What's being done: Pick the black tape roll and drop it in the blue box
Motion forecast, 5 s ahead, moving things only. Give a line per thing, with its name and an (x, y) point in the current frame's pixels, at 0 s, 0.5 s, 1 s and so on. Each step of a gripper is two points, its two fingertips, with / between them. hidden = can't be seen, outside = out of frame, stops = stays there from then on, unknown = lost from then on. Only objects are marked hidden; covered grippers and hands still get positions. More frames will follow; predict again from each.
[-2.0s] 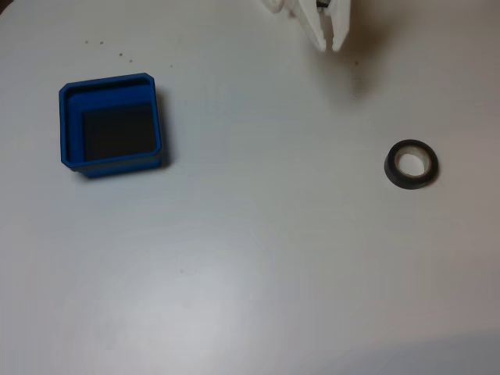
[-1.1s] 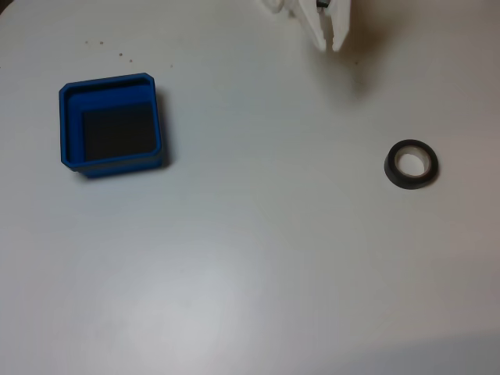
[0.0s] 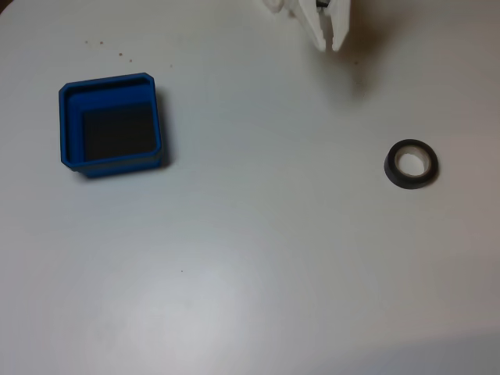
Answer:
white robot gripper: (323, 51)/(335, 51) (323, 51)/(335, 51) (331, 50)/(344, 50) (347, 74)/(359, 71) (359, 94)/(370, 90) (370, 113)/(380, 108) (381, 131)/(391, 125) (386, 140)/(395, 132) (389, 147)/(398, 137) (392, 153)/(402, 141) (383, 164)/(401, 152)

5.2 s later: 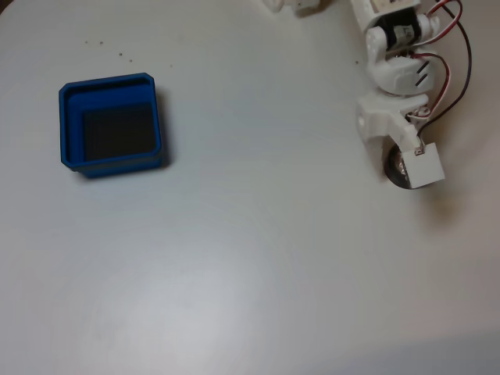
black tape roll: (412, 164) (412, 164) (412, 164) (412, 164) (412, 164) (412, 164) (408, 163) (405, 163) (403, 162) (396, 155) (386, 155)
white robot gripper: (379, 169)/(401, 156) (379, 170)/(402, 157) (380, 170)/(403, 158) (380, 172)/(404, 160) (379, 174)/(403, 163) (377, 175)/(402, 165) (377, 175)/(395, 166) (376, 175)/(391, 167) (375, 173)/(389, 165) (367, 165)/(381, 158) (355, 164)/(370, 159)

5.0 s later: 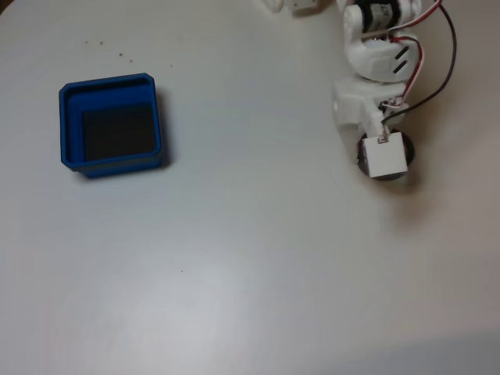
black tape roll: (386, 155) (323, 167) (238, 158) (161, 133) (127, 116) (120, 113) (119, 117) (119, 120) (120, 123) (123, 128) (126, 135)
white robot gripper: (355, 164)/(370, 159) (294, 169)/(309, 166) (209, 154)/(224, 157) (136, 124)/(148, 131) (105, 103)/(116, 111) (99, 100)/(110, 108) (100, 103)/(111, 111) (100, 107)/(111, 114) (102, 110)/(113, 116) (105, 112)/(116, 121) (108, 112)/(120, 129)

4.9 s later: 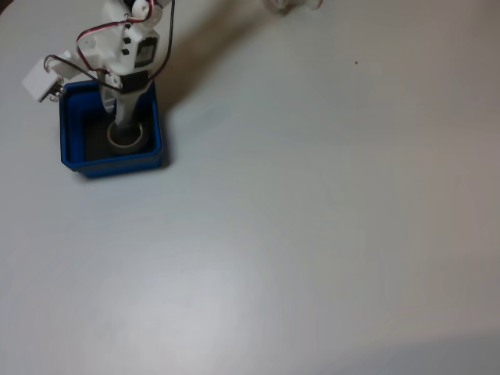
white robot gripper: (108, 112)/(120, 129) (104, 113)/(113, 125) (130, 137)/(139, 144) (196, 161)/(207, 165) (274, 177)/(288, 176) (308, 174)/(325, 171) (318, 127)/(337, 124) (326, 77)/(345, 74) outside outside outside

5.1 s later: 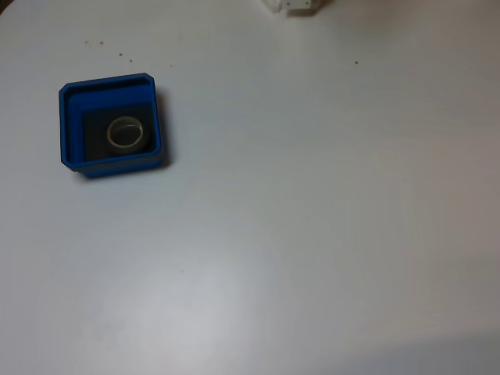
white robot gripper: outside (304, 24)/(319, 24) (304, 39)/(316, 36) (303, 64)/(312, 56) (302, 88)/(309, 76) (302, 93)/(307, 81) (305, 87)/(310, 80) (309, 73)/(319, 72) (310, 66)/(322, 66) (311, 62)/(324, 62) (312, 58)/(325, 58)

